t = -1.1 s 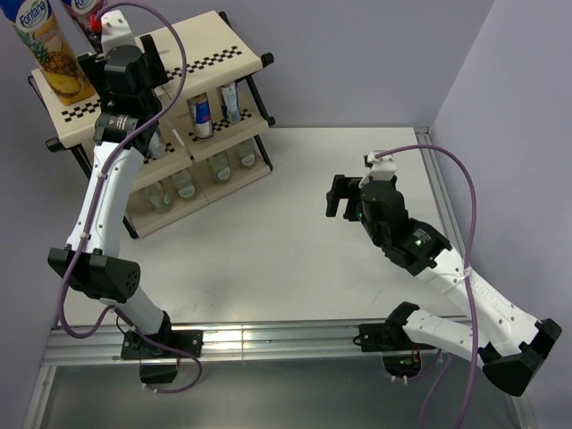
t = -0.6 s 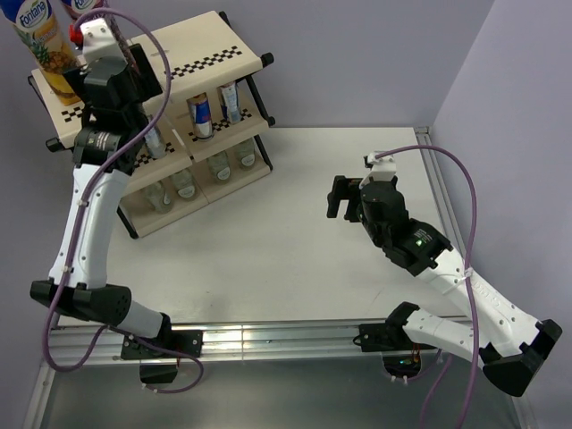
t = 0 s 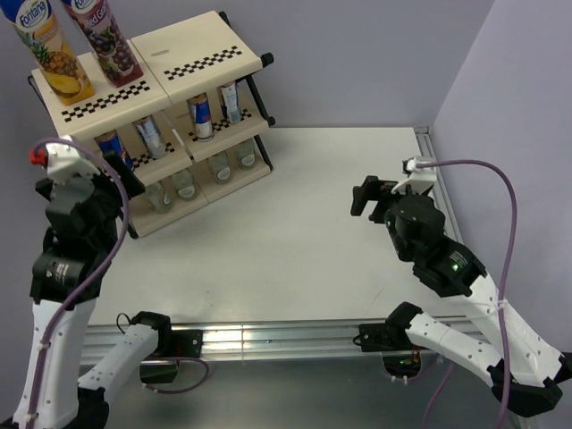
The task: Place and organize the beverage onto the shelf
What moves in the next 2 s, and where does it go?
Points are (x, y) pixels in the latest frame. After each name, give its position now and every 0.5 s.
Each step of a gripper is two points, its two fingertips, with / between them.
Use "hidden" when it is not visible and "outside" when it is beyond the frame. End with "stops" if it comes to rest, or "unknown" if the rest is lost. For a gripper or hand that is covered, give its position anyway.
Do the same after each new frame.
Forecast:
robot's left gripper: (87, 183)/(127, 166) (104, 221)/(141, 206) (119, 228)/(151, 214) (104, 230)/(136, 212) (111, 229)/(144, 213)
robot's right gripper: (356, 187)/(391, 189) (373, 203)/(409, 206) (378, 215)/(413, 218) stops

